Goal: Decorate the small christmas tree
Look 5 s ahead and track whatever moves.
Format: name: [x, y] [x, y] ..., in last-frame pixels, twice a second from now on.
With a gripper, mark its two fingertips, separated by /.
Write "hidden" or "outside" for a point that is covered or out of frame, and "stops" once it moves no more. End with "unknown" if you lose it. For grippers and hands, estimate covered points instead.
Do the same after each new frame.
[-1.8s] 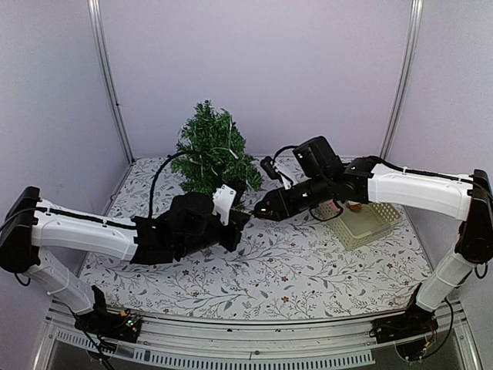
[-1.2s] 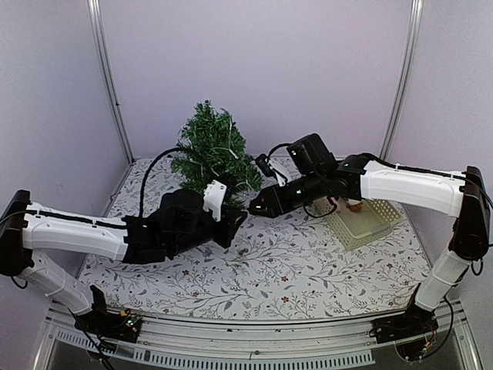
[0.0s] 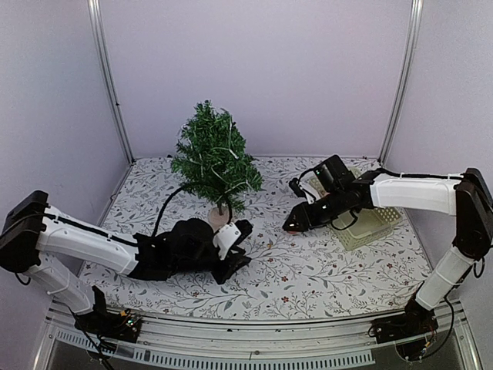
dark red bauble: [291, 227] [282, 239] [273, 252] [269, 259] [284, 240] [292, 228] [296, 215] [286, 169] [268, 142] [251, 151] [249, 156]
small gold bauble cap: [270, 244] [267, 254] [264, 263] [261, 271] [260, 273] [259, 274] hidden hidden hidden hidden hidden
robot's left gripper: [245, 253]/[250, 260] [242, 251]/[248, 258] [240, 251]/[245, 258] [239, 256]/[244, 264] [264, 278]/[265, 288] [260, 269]/[261, 279] [263, 271]/[264, 276] [252, 274]/[253, 276] stops
robot's right gripper: [285, 229]/[295, 227] [276, 234]/[287, 231] [265, 243]/[274, 239] [262, 270]/[269, 266] [280, 240]/[288, 237] [287, 229]/[295, 227] [291, 222]/[300, 220] [284, 178]/[293, 177] [260, 140]/[267, 141] [244, 154]/[250, 153] [241, 160]/[247, 157]

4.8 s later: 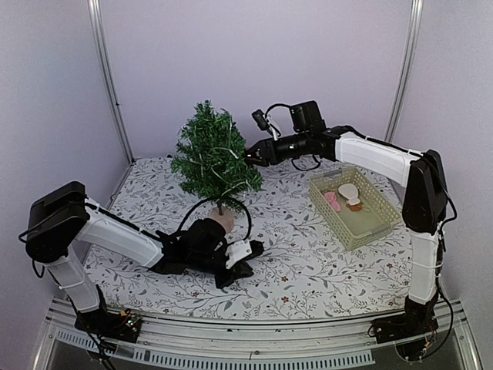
robot's left gripper: [251, 272]/[252, 274] [251, 272]/[252, 273] [251, 272]/[252, 273] [244, 265]/[245, 266] [233, 253]/[233, 255] [215, 149]/[216, 150] [211, 123]/[212, 124] [208, 128]/[218, 135] [190, 118]/[204, 124] [159, 130]/[172, 130] [154, 136]/[167, 135]
robot's right gripper: [242, 159]/[248, 157] [236, 160]/[242, 157] [235, 162]/[244, 158] [244, 155]/[254, 151] [258, 154]/[268, 150] [266, 156]/[276, 152] [271, 157]/[281, 153] [276, 155]/[287, 152] [298, 158]/[310, 157] [342, 183]/[355, 185] [360, 203]/[370, 204]

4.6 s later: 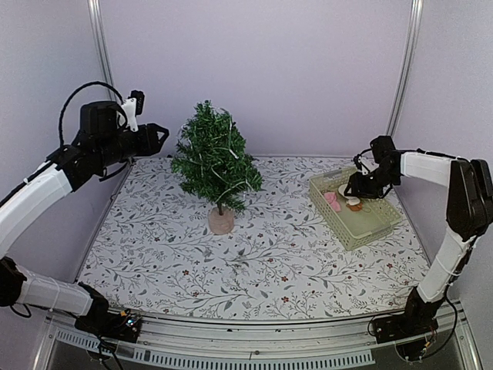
white and brown snowman ornament: [350, 196] [350, 196] [350, 196] [353, 197] [356, 197] [347, 197] [313, 211] [277, 228] [270, 230] [263, 232] [260, 235]
robot's left gripper: [155, 134]/[168, 133] [155, 137]/[167, 135] [156, 138]/[168, 136] [155, 140]/[167, 138] [149, 146]/[163, 147] [155, 161]/[166, 167] [179, 207]/[185, 217] [221, 232]/[229, 246] [248, 228]/[261, 246] [258, 227]/[265, 235] [255, 232]/[255, 232]
robot's right gripper: [346, 193]/[357, 194] [361, 203]/[372, 203] [363, 209]/[373, 209] [367, 209]/[367, 209] [366, 189]/[366, 189] [352, 172]/[352, 172] [311, 191]/[311, 191] [276, 215]/[276, 215] [267, 210]/[267, 210] [264, 217]/[264, 217] [258, 214]/[259, 214]

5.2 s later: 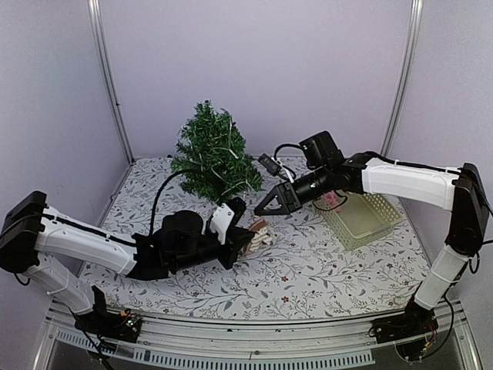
white and brown snowman ornament: [257, 235] [250, 236] [248, 239] [250, 238] [246, 237] [243, 235] [240, 234] [237, 233] [235, 229] stops
robot's left gripper: [252, 233]/[252, 233] [245, 232]/[245, 232] [243, 235]/[243, 236] [247, 236]/[247, 236] [243, 233]/[243, 233] [241, 233]/[241, 233] [237, 232]/[237, 232] [234, 232]/[234, 232] [231, 227]/[231, 227] stops
robot's right gripper: [255, 214]/[258, 212] [261, 205]/[265, 203] [259, 206]/[262, 205] [253, 213]/[257, 213] [250, 212]/[252, 212] [241, 210]/[244, 210] [238, 213]/[238, 213] [242, 214]/[242, 214] [244, 209]/[244, 209] [245, 208]/[245, 208] [248, 208]/[248, 208]

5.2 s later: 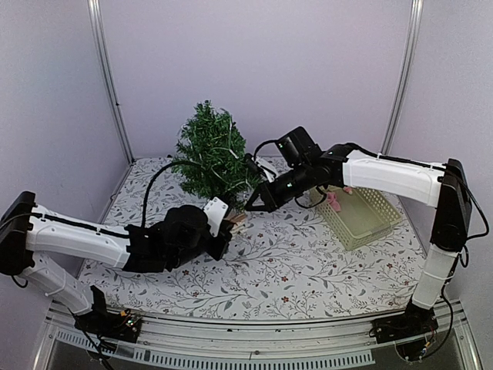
white and brown snowman ornament: [234, 227] [230, 225] [228, 224] [225, 225] [223, 226] [221, 227] [240, 235] [237, 240] [237, 238] [250, 237] [257, 236]
robot's left gripper: [231, 224]/[231, 224] [227, 223]/[227, 223] [224, 224]/[224, 224] [223, 227]/[223, 227] [208, 233]/[208, 233] [213, 227]/[216, 230] [208, 225]/[219, 235] [172, 206]/[184, 208] [192, 213]/[201, 210] [209, 208]/[214, 206] [214, 219]/[216, 218]
robot's right gripper: [248, 207]/[248, 207] [246, 208]/[246, 208] [245, 208]/[245, 208] [246, 210]/[246, 210] [255, 204]/[255, 204] [257, 202]/[260, 201] [268, 195]/[274, 193] [285, 197]/[291, 197] [286, 208]/[292, 209] [293, 207]/[298, 208] [287, 217]/[290, 216]

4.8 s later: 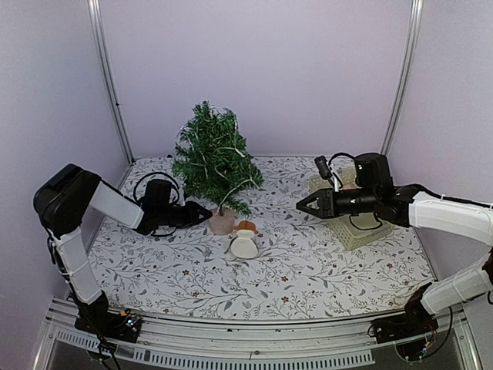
white and brown snowman ornament: [244, 241] [277, 228] [291, 201] [289, 199] [286, 199] [282, 198] [274, 195] [266, 192] [258, 190] [252, 189] [248, 189]
small green christmas tree: [217, 164] [236, 166] [244, 170] [244, 170] [244, 170] [243, 169] [236, 167] [228, 165] [222, 164] [216, 165] [213, 165]
robot's left gripper: [208, 216]/[212, 215] [224, 224]/[227, 223] [239, 230]/[241, 229] [220, 227]/[224, 225] [202, 214]/[207, 212] [187, 206]/[192, 203] [176, 204]/[183, 202] [169, 203]/[176, 200] [165, 203]/[172, 199] [162, 204]/[170, 200] [158, 200]/[166, 196]
robot's right gripper: [297, 206]/[301, 206] [282, 229]/[285, 227] [282, 226]/[285, 224] [270, 235]/[274, 234] [263, 232]/[268, 231] [256, 225]/[260, 225] [245, 220]/[249, 220] [243, 213]/[248, 214] [234, 212]/[238, 212] [230, 215]/[234, 214] [251, 200]/[257, 199]

